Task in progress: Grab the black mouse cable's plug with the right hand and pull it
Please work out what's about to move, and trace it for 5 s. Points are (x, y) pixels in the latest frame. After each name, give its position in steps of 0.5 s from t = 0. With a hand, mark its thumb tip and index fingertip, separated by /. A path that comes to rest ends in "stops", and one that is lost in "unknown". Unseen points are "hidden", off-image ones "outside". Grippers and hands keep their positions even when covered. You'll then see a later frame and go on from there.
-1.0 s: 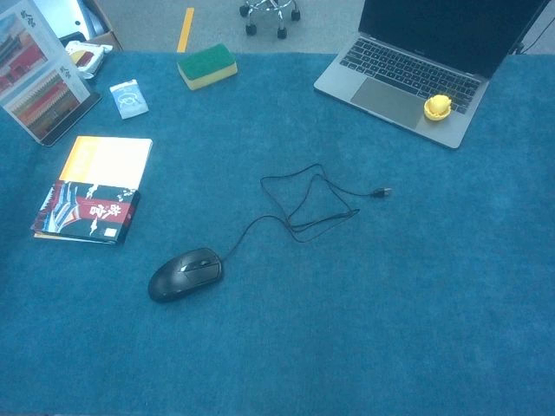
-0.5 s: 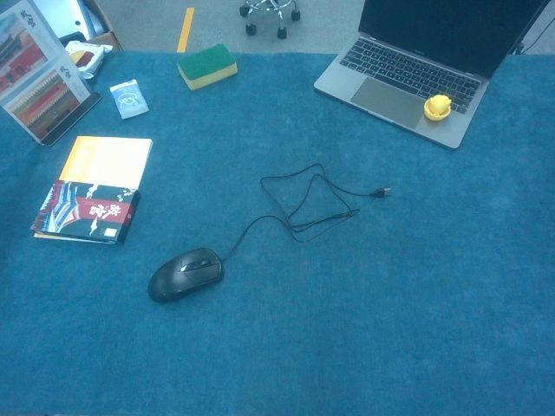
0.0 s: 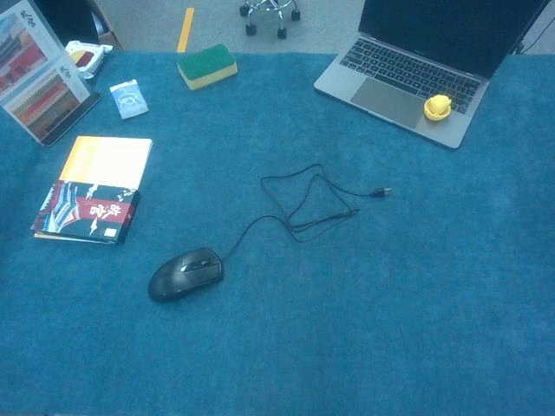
right robot hand: outside (551, 161)/(539, 69) (498, 176)/(476, 120) (446, 165)/(430, 138) (421, 178)/(406, 155) (412, 181)/(400, 171) (408, 189)/(399, 183) (401, 192)/(386, 177) (388, 197)/(370, 181) (386, 200)/(372, 188) (385, 198)/(375, 191)

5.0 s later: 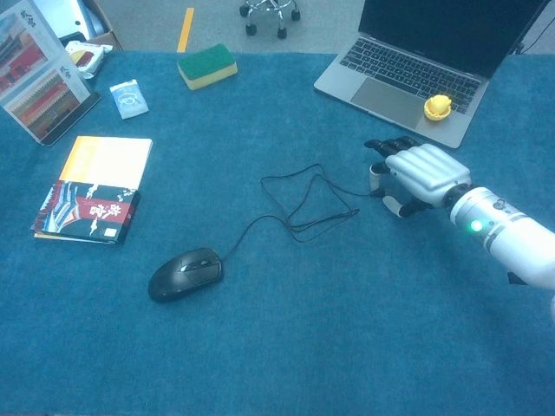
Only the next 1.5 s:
black mouse cable plug: (380, 193) (382, 191) (386, 164) (366, 108)
right robot hand: (385, 198)/(375, 191) (385, 192)/(380, 190) (388, 166)/(383, 163) (370, 110)/(362, 106)

